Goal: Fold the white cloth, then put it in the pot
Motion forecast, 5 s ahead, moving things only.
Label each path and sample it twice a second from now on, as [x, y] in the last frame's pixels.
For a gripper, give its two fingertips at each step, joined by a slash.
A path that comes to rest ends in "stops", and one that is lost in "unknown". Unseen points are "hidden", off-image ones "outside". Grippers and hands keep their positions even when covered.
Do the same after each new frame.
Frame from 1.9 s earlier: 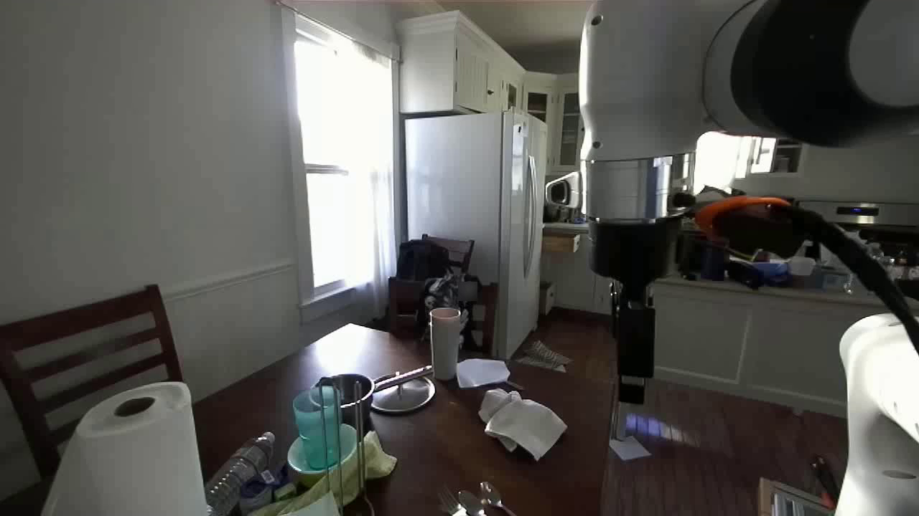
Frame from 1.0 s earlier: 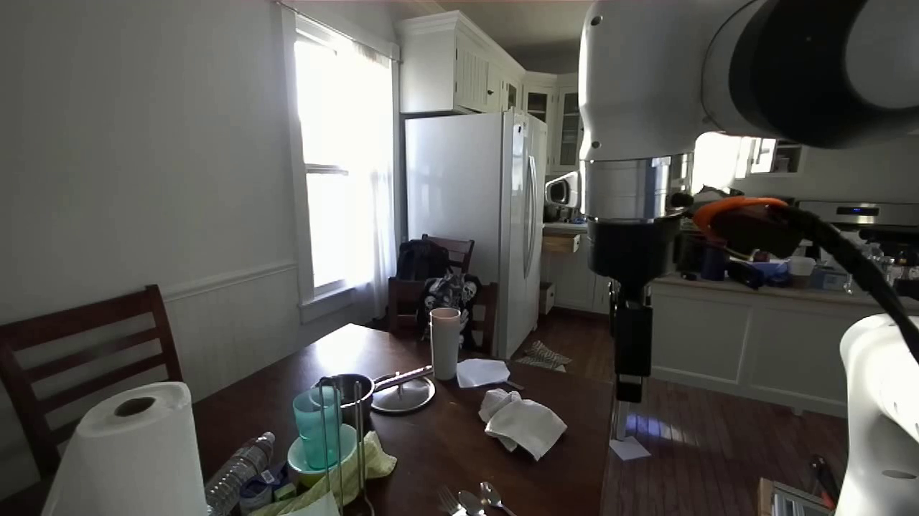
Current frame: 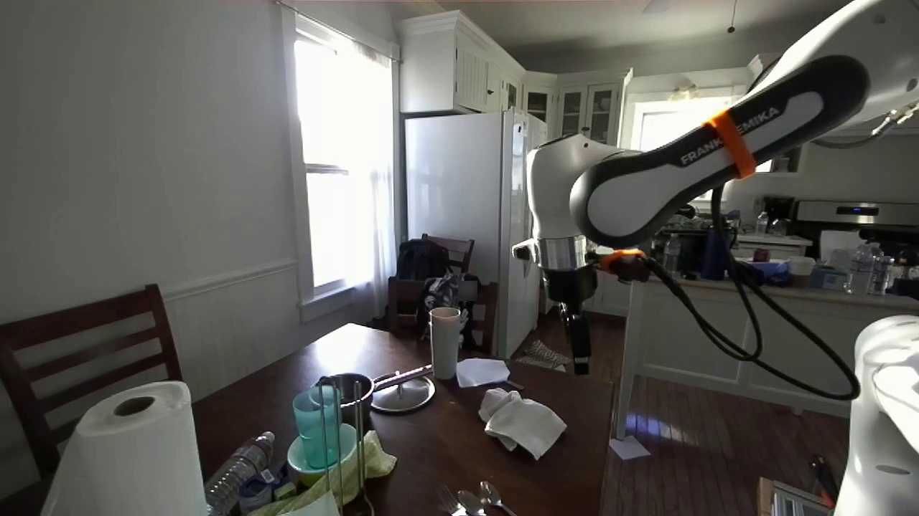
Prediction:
gripper: [573, 342]/[581, 370] [558, 350]/[566, 378] [556, 353]/[566, 381] [535, 373]/[558, 399] [520, 383]/[543, 406] [508, 389]/[530, 413] [506, 399]/[525, 422] [509, 408]/[517, 419] [514, 397]/[515, 399] [524, 396]/[525, 397] [522, 388]/[523, 387]

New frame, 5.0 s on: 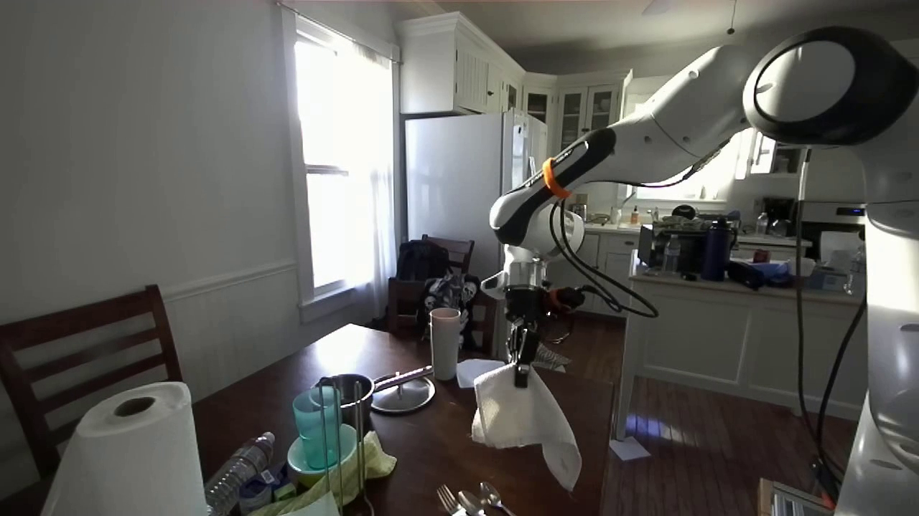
white cloth: [527, 420] [524, 437] [526, 440] [538, 433] [535, 418] [531, 410] [530, 409] stops
gripper: [522, 388]/[523, 387] [520, 418]/[520, 418] [526, 419]/[526, 419] [532, 419]/[532, 421] [529, 407]/[529, 408] [535, 391]/[531, 399] [516, 365]/[513, 383] [516, 362]/[516, 381] [516, 382]/[528, 402] [515, 401]/[538, 419] [515, 405]/[533, 417]

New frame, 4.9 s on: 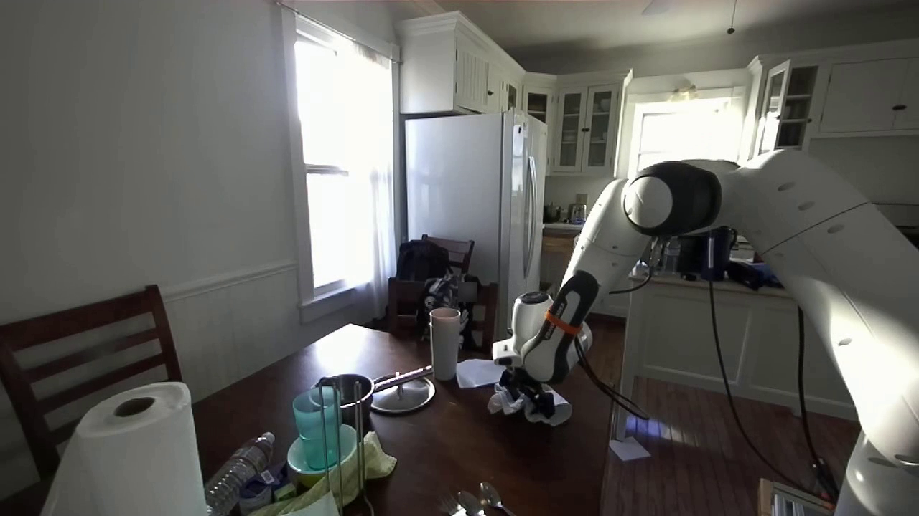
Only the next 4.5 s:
white cloth: [530, 403] [525, 403] [519, 400] [500, 391] [447, 371] [395, 360] [360, 366] [345, 378] [342, 390] [342, 394]
gripper: [515, 405]/[534, 418] [519, 409]/[525, 413] [521, 405]/[521, 405] [506, 399]/[506, 399] [452, 381]/[452, 381] [393, 367]/[393, 367] [352, 374]/[352, 374] [341, 378]/[341, 381] [342, 359]/[342, 374] [379, 327]/[382, 347]

